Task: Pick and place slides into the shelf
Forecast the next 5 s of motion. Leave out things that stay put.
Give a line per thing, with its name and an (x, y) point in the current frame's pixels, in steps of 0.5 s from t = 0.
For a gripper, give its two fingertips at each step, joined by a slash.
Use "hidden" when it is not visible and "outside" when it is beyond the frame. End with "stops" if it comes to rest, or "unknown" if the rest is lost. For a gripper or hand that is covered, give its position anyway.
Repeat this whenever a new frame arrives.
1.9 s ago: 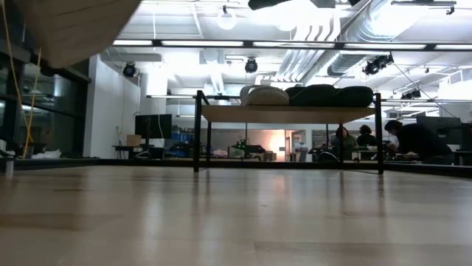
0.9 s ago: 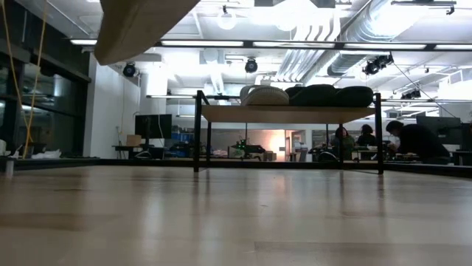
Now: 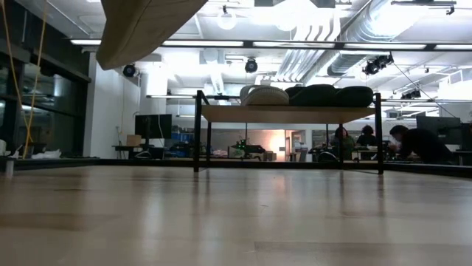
white slide sandal: (146, 16) (145, 16) (144, 16) (150, 17) (179, 19) (209, 21) (227, 47) (227, 60) (228, 74) (227, 80) (226, 81)
robot's left gripper: outside outside outside outside (169, 28)/outside (166, 39)/(162, 17) (153, 37)/(145, 18) stops
robot's right gripper: outside outside outside outside outside outside (241, 32)/(241, 31) (244, 52)/(244, 51) (242, 70)/(242, 70) (231, 66)/(231, 66) (235, 70)/(235, 70)

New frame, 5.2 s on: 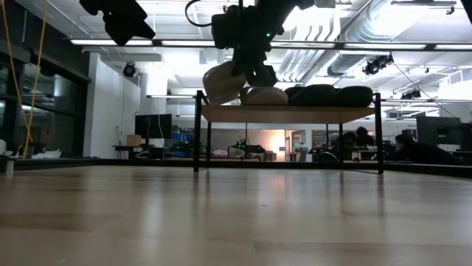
white slide sandal: (225, 82) (225, 84) (223, 84) (224, 83) (227, 83) (228, 85) (231, 87) stops
robot's left gripper: (154, 36)/(147, 21) (155, 35)/(148, 20) (156, 32)/(150, 17) (157, 32)/(150, 17) (157, 32)/(150, 17) (157, 32)/(150, 17) (159, 28)/(153, 12) stops
robot's right gripper: (234, 72)/(234, 72) (235, 78)/(235, 78) (231, 78)/(231, 78) (230, 76)/(230, 75) (235, 75)/(235, 75) (241, 78)/(241, 78) (238, 80)/(238, 80) (238, 82)/(238, 82) (238, 84)/(238, 84) (237, 89)/(237, 89) (236, 94)/(234, 88)

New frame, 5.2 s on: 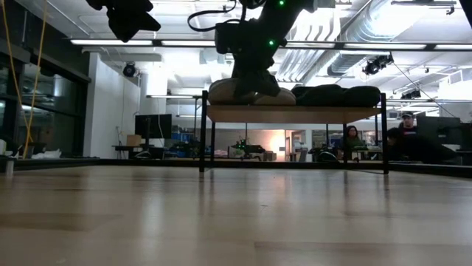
robot's left gripper: (159, 28)/(153, 12) (159, 28)/(153, 12) (159, 28)/(153, 12) (159, 28)/(153, 12) (160, 31)/(155, 17) (159, 37)/(155, 27) (153, 28)/(148, 17) (140, 8)/outside outside outside outside
robot's right gripper: (235, 97)/(232, 87) (234, 101)/(230, 89) (238, 99)/(235, 87) (233, 99)/(230, 88) (232, 78)/(230, 68) (230, 47)/(228, 42) outside outside outside outside outside

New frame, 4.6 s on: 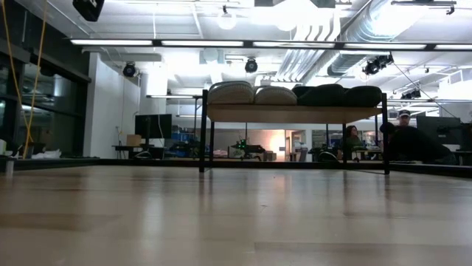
robot's left gripper: outside outside outside outside outside outside outside outside outside (156, 19)/(156, 19) (143, 8)/(143, 8)

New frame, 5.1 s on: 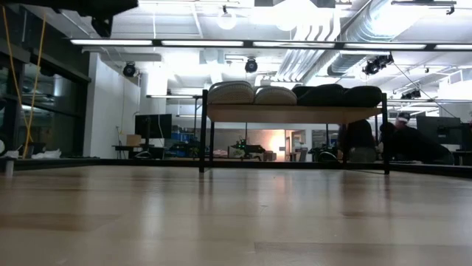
robot's left gripper: (138, 4)/(138, 4) (128, 5)/(128, 5) (118, 2)/(118, 2) (113, 8)/(113, 8) (123, 29)/(123, 29) (128, 51)/(128, 51) (129, 69)/(129, 69) (130, 76)/(130, 76) (130, 76)/(130, 76) (131, 82)/(131, 82) (131, 84)/(131, 84)
robot's right gripper: outside outside outside outside outside (379, 2)/(379, 2) (375, 9)/(375, 9) (367, 28)/(367, 28) (363, 50)/(363, 50) (361, 74)/(361, 74) (361, 74)/(361, 74)

